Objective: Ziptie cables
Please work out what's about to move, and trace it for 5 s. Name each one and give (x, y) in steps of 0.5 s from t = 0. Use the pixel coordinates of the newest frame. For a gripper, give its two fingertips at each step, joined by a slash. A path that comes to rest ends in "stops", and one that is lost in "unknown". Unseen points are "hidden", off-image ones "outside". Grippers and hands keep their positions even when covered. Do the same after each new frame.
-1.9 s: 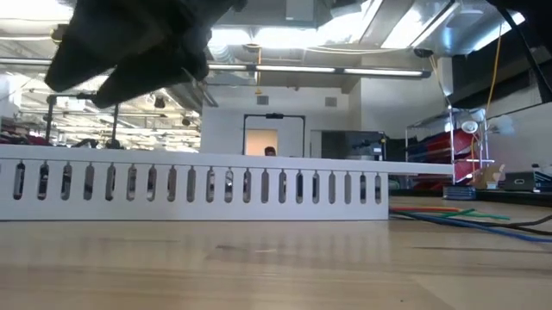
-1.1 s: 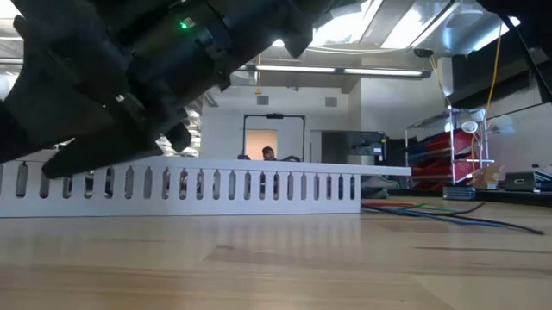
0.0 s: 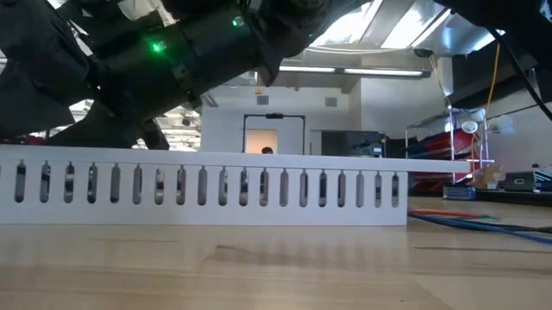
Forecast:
long white duct cover: (229, 159) (234, 159) (234, 159) (234, 158) (234, 158) (230, 158) (221, 157) (220, 157) (220, 158) (220, 158) (215, 159)
robot's right gripper: outside/(22, 173) outside/(15, 174) outside/(12, 174) outside/(15, 175) (25, 69)/(75, 100) (96, 150)/(137, 158) outside outside/(20, 146) outside/(25, 148) (38, 25)/(79, 63) (137, 158)/(162, 163)

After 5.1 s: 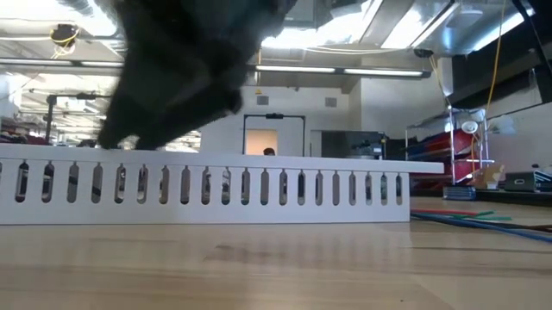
white slotted cable duct: (197, 192) (202, 193) (208, 194) (204, 193) (209, 193) (215, 193) (217, 192) (217, 192) (213, 191) (208, 190) (205, 190)
long white duct cover: (214, 159) (212, 159) (218, 159) (213, 159) (219, 159) (224, 159) (226, 160) (222, 161) (216, 161) (210, 163) (207, 164)
bundle of coloured cables: (285, 206) (289, 207) (295, 208) (291, 206) (296, 207) (300, 207) (302, 206) (302, 205) (298, 204) (294, 201) (291, 201)
robot's left gripper: outside outside outside outside outside outside outside outside outside (19, 198)/outside (28, 208)/outside
robot's right gripper: (113, 164)/(143, 168) outside outside outside (32, 53)/(75, 83) (79, 91)/(113, 110) (109, 142)/(139, 151) outside/(51, 162) (55, 54)/(92, 85) (75, 56)/(111, 85) (129, 134)/(156, 139)

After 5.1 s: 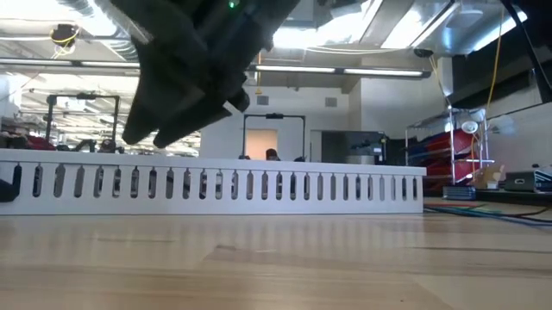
robot's left gripper: (28, 208)/outside (26, 210)/outside (26, 211)/outside (26, 211)/outside (24, 207)/outside (2, 206)/outside (21, 134)/outside (124, 80)/(109, 70) (182, 70)/(182, 70) (174, 88)/(174, 87) (171, 83)/(170, 82)
robot's right gripper: (132, 137)/(158, 142) (101, 162)/(132, 167) (64, 161)/(101, 169) (40, 158)/(82, 170) (37, 138)/(77, 151) (72, 107)/(104, 120) (185, 47)/(198, 57) (266, 100)/(272, 103) (340, 95)/(340, 102) (375, 92)/(373, 96) (401, 82)/(398, 86)

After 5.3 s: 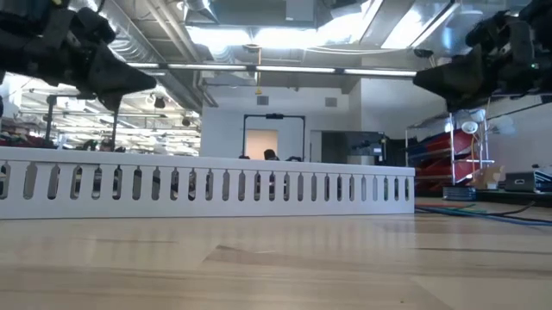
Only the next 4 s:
robot's left gripper: (155, 86)/(155, 86) (140, 66)/(140, 65) stops
robot's right gripper: (413, 80)/(411, 83) (430, 75)/(427, 78) (430, 83)/(427, 87) stops

